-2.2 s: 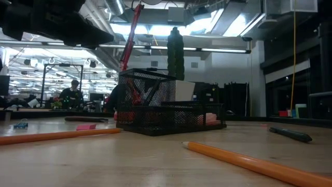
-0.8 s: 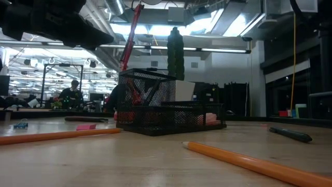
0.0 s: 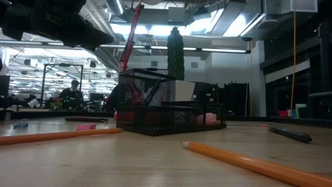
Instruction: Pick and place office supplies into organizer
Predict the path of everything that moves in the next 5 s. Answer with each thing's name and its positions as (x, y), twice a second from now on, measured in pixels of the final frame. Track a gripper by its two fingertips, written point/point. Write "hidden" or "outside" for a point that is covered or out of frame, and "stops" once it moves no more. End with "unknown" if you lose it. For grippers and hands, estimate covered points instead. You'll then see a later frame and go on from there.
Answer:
red eraser: hidden (316, 79) (249, 65) (200, 58) (182, 66) (172, 91) (165, 97) (163, 97) (164, 99) (165, 104) (163, 112)
robot's right gripper: outside (323, 82)/(324, 85) (239, 65)/(240, 67) (192, 52)/(191, 54) (182, 64)/(182, 65) (172, 96)/(172, 95) (163, 100)/(163, 99) (163, 100)/(163, 99) (162, 100)/(162, 99) (166, 106)/(165, 104) (164, 105)/(164, 102)

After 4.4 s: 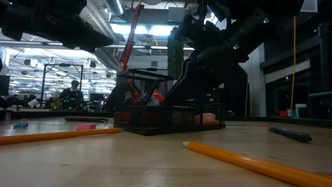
red eraser: (165, 102) (163, 111) (161, 120) (159, 127) stops
robot's right gripper: (166, 106)/(165, 104) (164, 105)/(164, 102) (169, 76)/(168, 75) (204, 59)/(204, 59) (244, 77)/(244, 77) (264, 91)/(264, 91) (266, 87)/(268, 87) (264, 90)/(268, 92) (258, 95)/(268, 100) (254, 107)/(266, 110) (257, 114)/(271, 118)

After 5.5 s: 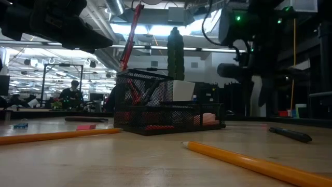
small pink binder clip: (264, 125) (264, 125) (264, 125) (264, 125) (264, 125) (264, 125) (264, 125) (262, 125) (257, 119) (237, 95) (222, 71)
robot's left gripper: (112, 43)/(112, 43) (109, 52)/(109, 52) stops
robot's right gripper: (247, 108)/(261, 108) (253, 115)/(268, 116) (260, 120)/(276, 120) (260, 122)/(275, 123) (258, 128)/(270, 128) (259, 128)/(271, 129) (260, 128)/(272, 129) (263, 128)/(268, 128) (255, 124)/(260, 124) (234, 92)/(239, 92) (218, 73)/(222, 74)

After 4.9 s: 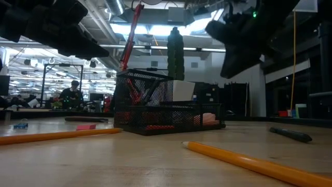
small pink binder clip: (225, 76) (210, 51) (194, 61) (179, 79) (168, 96) (167, 116) (168, 125) stops
robot's left gripper: (109, 54)/(108, 54) (108, 54)/(108, 53) (108, 54)/(108, 53) (108, 54)/(108, 53) (109, 53)/(108, 53) (109, 54)/(108, 53) (109, 53)/(108, 53) (110, 49)/(110, 49) (115, 41)/(115, 40) (119, 49)/(120, 49) (108, 68)/(112, 66)
robot's right gripper: (222, 77)/(226, 78) (209, 52)/(212, 55) (187, 62)/(190, 66) (173, 77)/(175, 80) (166, 101)/(168, 103) (166, 105)/(168, 106) (168, 78)/(169, 82) (201, 60)/(201, 62) (226, 52)/(226, 52) (231, 60)/(231, 60) (234, 59)/(234, 59)

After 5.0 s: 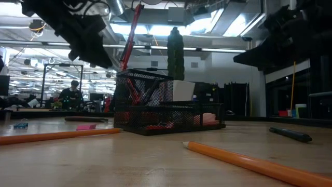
red and grey scissors: (86, 119) (86, 119) (86, 119) (86, 119) (86, 119) (86, 119) (86, 119) (87, 117) (84, 111) (86, 92) (94, 68)
robot's left gripper: (109, 68)/(112, 66) (113, 76)/(116, 75) (94, 91)/(96, 92) (80, 106)/(82, 107) (82, 110)/(84, 110) (78, 118)/(80, 120) (76, 122)/(77, 123) (76, 123)/(76, 123) (76, 119)/(76, 119) (78, 88)/(78, 88) (83, 65)/(83, 65)
robot's right gripper: (234, 59)/(234, 59) (231, 59)/(231, 60) (230, 60)/(230, 61) (231, 65)/(231, 65) stops

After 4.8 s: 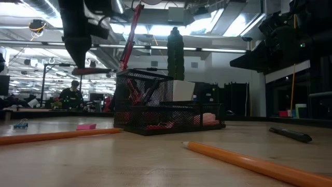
red eraser: (159, 127) (159, 127) (159, 127) (159, 127) (159, 127) (159, 127) (159, 127) (159, 127) (153, 126) stops
small pink binder clip: (168, 125) (168, 125) (168, 125) (168, 125) (168, 125) (168, 125) (168, 125) (168, 125) (161, 124) stops
red and grey scissors: (93, 71) (95, 62) (101, 49) (112, 22) (120, 18) (124, 24) (127, 31) (131, 37) (129, 57) (131, 61) (131, 67)
robot's left gripper: (83, 70)/(83, 71) (83, 57)/(83, 58) (97, 46)/(97, 47) (102, 28)/(102, 28) (115, 16)/(115, 17) (136, 3)/(136, 4) outside (133, 10)/(132, 10) (132, 27)/(132, 28) (138, 28)/(138, 29) (139, 34)/(138, 35)

